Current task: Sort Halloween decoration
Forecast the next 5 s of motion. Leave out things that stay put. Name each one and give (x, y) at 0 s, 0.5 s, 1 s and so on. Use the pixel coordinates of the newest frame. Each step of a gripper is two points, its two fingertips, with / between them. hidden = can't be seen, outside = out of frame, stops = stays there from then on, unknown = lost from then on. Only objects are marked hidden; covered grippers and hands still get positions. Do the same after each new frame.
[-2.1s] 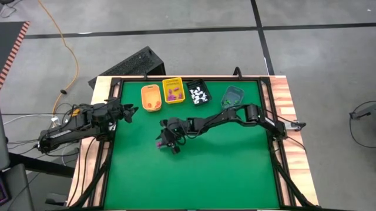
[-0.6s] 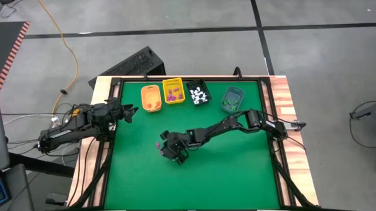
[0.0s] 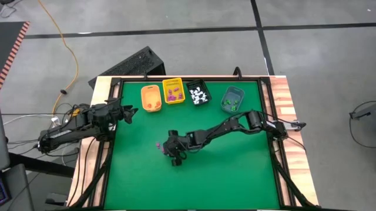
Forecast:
small purple decoration: (163, 150) (162, 144) (162, 144) (161, 144) (161, 144) (160, 144) (160, 143) (160, 135) (159, 103) (166, 98) (172, 94)
robot's right gripper: (166, 154)/(166, 149) (165, 147)/(167, 143) (166, 144)/(166, 143) (163, 149)/(165, 146) (161, 145)/(163, 138) (161, 147)/(163, 140) (162, 143)/(163, 140) (161, 138)/(161, 138) (162, 106)/(162, 106) (171, 91)/(171, 91) (172, 93)/(175, 90)

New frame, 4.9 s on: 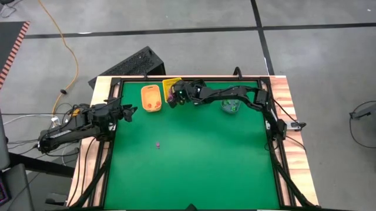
robot's right gripper: (172, 93)/(175, 91) (164, 93)/(168, 89) (154, 121)/(156, 117) (155, 141)/(159, 136) (151, 147)/(155, 143) (154, 145)/(158, 141) (157, 145)/(160, 142) (159, 147)/(162, 144) (161, 150)/(163, 149) (159, 146)/(159, 145) (156, 113)/(156, 113)

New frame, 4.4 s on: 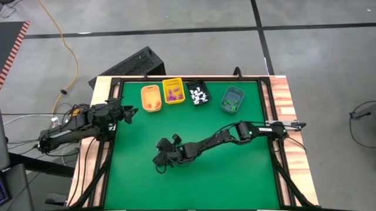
small purple decoration: hidden hidden hidden (171, 86) (175, 91) (177, 95) (177, 98) stops
robot's left gripper: (134, 107)/(139, 109) (134, 106)/(138, 108) (134, 106)/(139, 108) (133, 105)/(138, 106) (132, 104)/(137, 105) (132, 104)/(137, 106) (133, 106)/(137, 107) (133, 106)/(138, 106) (137, 99)/(139, 102) (135, 94)/(136, 98) (137, 99)/(139, 104)
robot's right gripper: (160, 148)/(160, 148) (155, 122)/(156, 122) (163, 87)/(163, 87) (173, 84)/(174, 84) (178, 90)/(179, 89) (174, 91)/(175, 88) (173, 83)/(174, 78) (194, 92)/(195, 87) (228, 94)/(230, 89) (244, 96)/(246, 92) (246, 102)/(247, 99)

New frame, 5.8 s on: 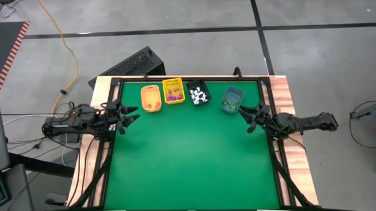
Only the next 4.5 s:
robot's left gripper: (138, 108)/(139, 115) (147, 119)/(146, 126) (145, 114)/(147, 120) stops

